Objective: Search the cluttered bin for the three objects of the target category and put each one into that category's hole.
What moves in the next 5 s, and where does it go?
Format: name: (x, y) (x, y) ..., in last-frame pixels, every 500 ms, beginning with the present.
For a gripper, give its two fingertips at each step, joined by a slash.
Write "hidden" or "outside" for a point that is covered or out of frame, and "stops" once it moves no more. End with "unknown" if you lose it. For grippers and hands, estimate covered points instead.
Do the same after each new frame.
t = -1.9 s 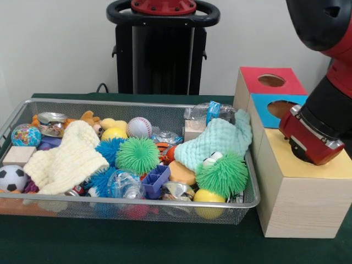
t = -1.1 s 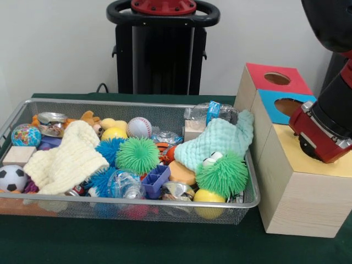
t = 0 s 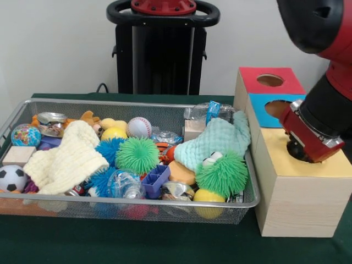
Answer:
gripper: (276, 163)/(276, 162) (286, 149)/(286, 149) (240, 134)/(236, 130) (214, 135)/(201, 118) (216, 128)/(202, 111) (223, 123)/(210, 105) (232, 125)/(218, 106) (243, 126)/(228, 108) (250, 118)/(236, 99) (252, 106)/(252, 106) (262, 119)/(262, 119)

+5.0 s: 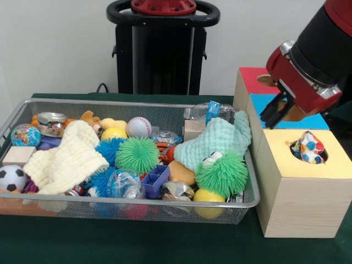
colorful polka-dot cloth: (309, 148) (309, 148) (310, 152) (311, 151) hidden hidden hidden (307, 155) (306, 156) (305, 159) (301, 158)
gripper: (262, 119)/(262, 119) (287, 139)/(287, 139) (309, 140)/(309, 140) (311, 138)/(311, 138) (295, 168)/(295, 168) (288, 175)/(288, 175) (287, 148)/(287, 148) (292, 147)/(292, 147) (292, 144)/(292, 144) (292, 151)/(292, 151) (300, 161)/(300, 161)

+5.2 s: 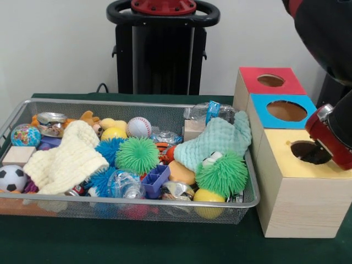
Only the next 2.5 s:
gripper: (300, 164)/(300, 164) (302, 161)/(302, 161) (308, 140)/(308, 140) (314, 128)/(314, 128) (279, 133)/(279, 133) (176, 174)/(176, 174)

